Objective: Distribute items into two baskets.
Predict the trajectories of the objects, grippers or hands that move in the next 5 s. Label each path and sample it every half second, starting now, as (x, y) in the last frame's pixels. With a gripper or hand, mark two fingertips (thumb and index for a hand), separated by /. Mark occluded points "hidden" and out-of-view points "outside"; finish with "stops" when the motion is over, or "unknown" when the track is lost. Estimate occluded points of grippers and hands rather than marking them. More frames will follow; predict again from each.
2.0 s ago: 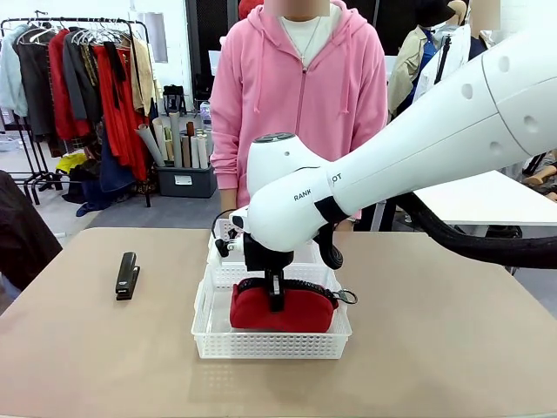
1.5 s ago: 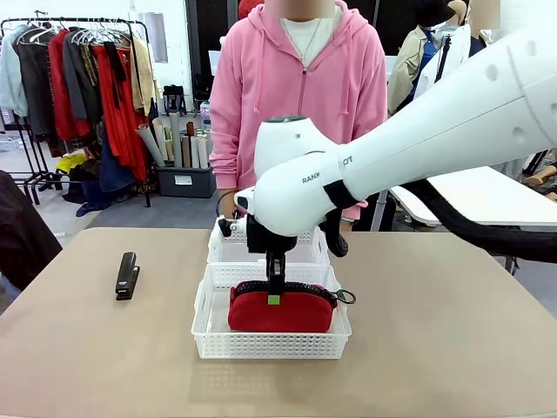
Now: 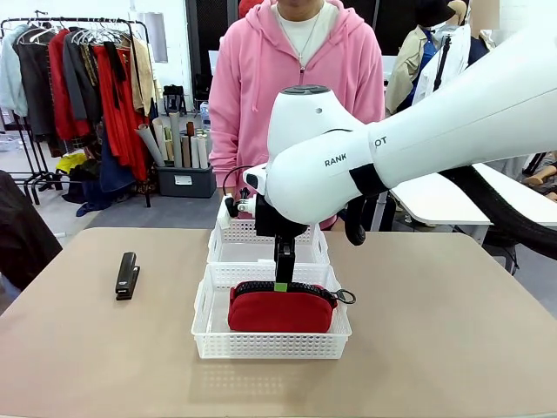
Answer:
hand on the left: (237, 229)/(231, 240) (238, 229)/(232, 240) (240, 229)/(234, 240) (243, 228)/(237, 239) (247, 227)/(241, 239) (245, 226)/(239, 238) (255, 219)/(246, 228) (191, 172)/(168, 175) (187, 186)/(160, 194) (182, 200)/(151, 212) (178, 213)/(143, 231)
hand on the right: (331, 242)/(334, 254) (330, 242)/(333, 254) (331, 242)/(335, 254) (333, 241)/(337, 253) (337, 240)/(340, 253) (335, 233)/(338, 246) (334, 239)/(338, 251) (330, 238)/(333, 250) (326, 238)/(330, 250) (323, 238)/(326, 251) (319, 239)/(323, 251)
robot's right gripper: (280, 258)/(279, 289) (281, 257)/(279, 288) (328, 205)/(317, 229) (415, 169)/(397, 185) (465, 187)/(443, 195) (491, 196)/(467, 187) (497, 208)/(479, 192) (497, 214)/(482, 196) stops

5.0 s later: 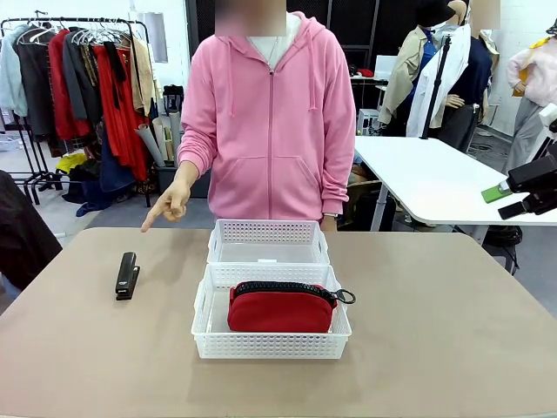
hand on the left: (178, 213)/(143, 231) (178, 211)/(143, 228) (180, 209)/(145, 226) (182, 207)/(149, 223) (184, 208)/(152, 224) (189, 211)/(157, 227) (191, 212)/(160, 228) stops
hand on the right: (319, 239)/(323, 251) (322, 237)/(326, 249) (325, 236)/(328, 248) (330, 238)/(334, 250) stops
robot's left gripper: outside (21, 172)/outside (57, 170)/(32, 182) (87, 182)/(60, 194) (112, 200)/(82, 210) (130, 219)/(98, 227) (136, 237)/(101, 243) (139, 249)/(104, 253) (140, 261)/(105, 263) (140, 272)/(105, 273) (141, 276)/(108, 276)

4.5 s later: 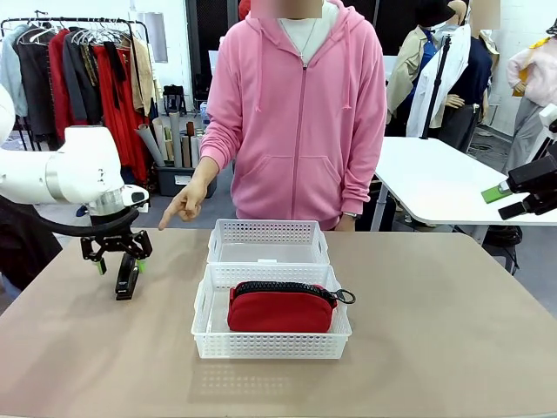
black stapler: (127, 276) (126, 277) (124, 278) (124, 278) (124, 278) (122, 274) (118, 255) (114, 231) (105, 211) (82, 205) (80, 206)
hand on the left: (191, 212)/(160, 229) (191, 211)/(162, 227) (192, 210)/(164, 225) (209, 209)/(198, 217) (220, 221)/(213, 231) (218, 226)/(210, 238) (222, 227)/(214, 239) (228, 228)/(221, 240) (233, 229)/(226, 241) stops
robot's left gripper: (140, 272)/(105, 273) (141, 276)/(108, 276) (132, 279)/(117, 279) (130, 280)/(118, 280) (130, 280)/(118, 280) (130, 278)/(118, 278) (121, 256)/(110, 254) (125, 236)/(116, 230) (108, 211)/(100, 205) (80, 211)/(76, 206) (81, 212)/(76, 207)

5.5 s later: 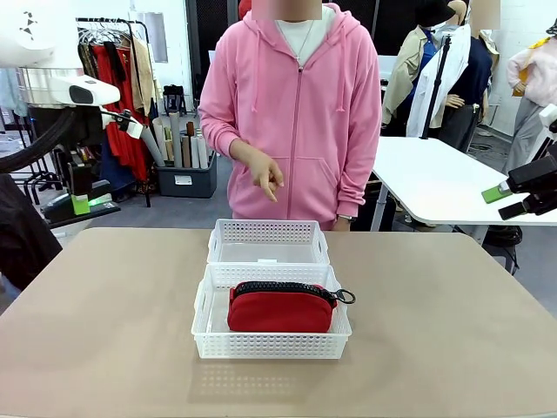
black stapler: (80, 206) (80, 206) (80, 206) (99, 199) (118, 192) (150, 190) (182, 197) (204, 207) (224, 206) (238, 219) (243, 227)
hand on the left: (272, 184)/(276, 201) (272, 186)/(264, 214) (271, 181)/(264, 208) (270, 182)/(263, 209) (270, 184)/(263, 210) (269, 184)/(261, 209) (278, 183)/(269, 208) (278, 183)/(269, 208) (278, 183)/(268, 207) (279, 183)/(271, 207) (275, 189)/(267, 212)
hand on the right: (331, 241)/(334, 253) (323, 240)/(326, 253) (319, 237)/(323, 249) (321, 237)/(324, 249) (322, 237)/(326, 249) (323, 237)/(326, 249) (330, 238)/(333, 250) stops
robot's left gripper: (81, 212)/(76, 207) (81, 212)/(76, 207) (81, 212)/(76, 207) (87, 210)/(83, 204) (121, 199)/(118, 193) (150, 195)/(146, 190) (182, 202)/(180, 197) (203, 211)/(200, 206) (222, 211)/(220, 206) (238, 224)/(237, 219) (244, 234)/(243, 229)

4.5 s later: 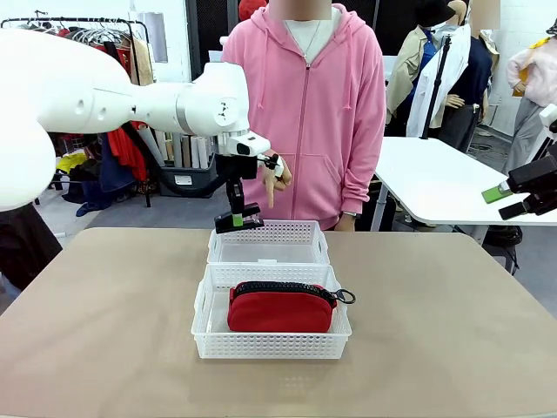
black stapler: (238, 219) (243, 227) (247, 236) (250, 242) (250, 247) (251, 255) stops
hand on the left: (279, 183)/(271, 207) (275, 189)/(267, 212) (271, 196)/(263, 216) (260, 208)/(252, 225) (237, 229)/(231, 240) stops
robot's left gripper: (238, 224)/(237, 219) (244, 234)/(243, 229) (249, 242)/(249, 236) (250, 249)/(249, 243) (249, 253)/(249, 248) (249, 253)/(248, 244) (250, 246)/(249, 231) (248, 230)/(247, 215) stops

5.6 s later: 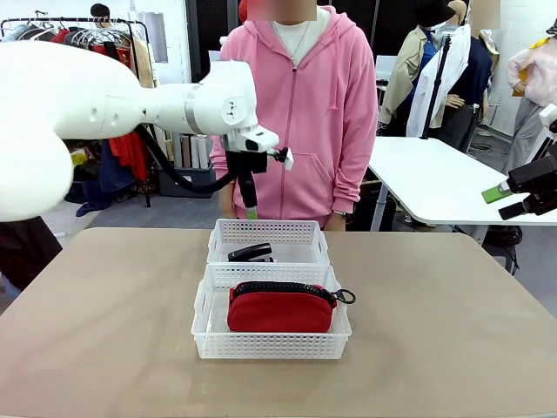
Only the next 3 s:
robot's left gripper: (251, 221)/(248, 205) (225, 194)/(215, 175) (170, 163)/(152, 147) (138, 172)/(117, 165) (117, 180)/(98, 177) (93, 161)/(74, 162) (87, 156)/(69, 160)

